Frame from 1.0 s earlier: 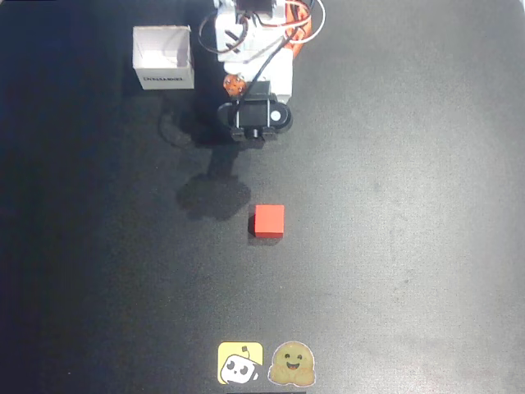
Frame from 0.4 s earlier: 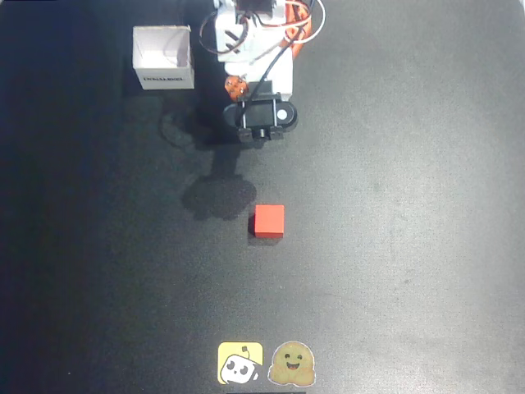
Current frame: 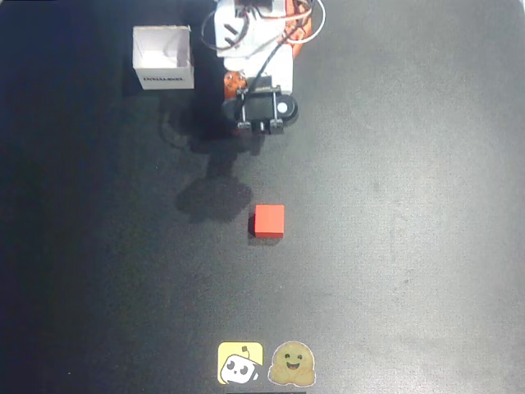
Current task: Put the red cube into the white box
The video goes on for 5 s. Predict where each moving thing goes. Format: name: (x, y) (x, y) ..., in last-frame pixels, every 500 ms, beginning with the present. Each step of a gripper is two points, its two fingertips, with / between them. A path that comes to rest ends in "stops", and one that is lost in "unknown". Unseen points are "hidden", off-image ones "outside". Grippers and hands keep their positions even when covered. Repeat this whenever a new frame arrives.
red cube: (269, 221) (269, 221) (269, 221) (269, 221) (269, 221) (269, 221) (216, 155) (173, 79) (155, 26) (163, 49) (158, 56)
gripper: (265, 128)/(246, 129) (270, 137)/(246, 138) (287, 176)/(257, 177) (288, 207)/(258, 207) (294, 218)/(263, 217) (293, 223)/(276, 222) (253, 191)/(237, 187) (185, 82)/(175, 70) (167, 38)/(161, 24) (153, 41)/(138, 18) (153, 47)/(151, 45)

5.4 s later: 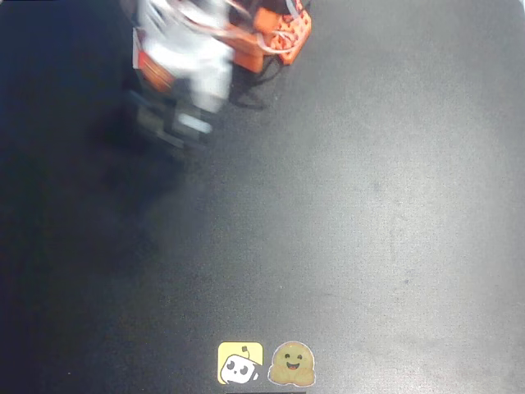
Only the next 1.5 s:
gripper: (197, 128)/(197, 128) (275, 161)/(275, 161) (264, 135)/(264, 135) (263, 126)/(263, 126)

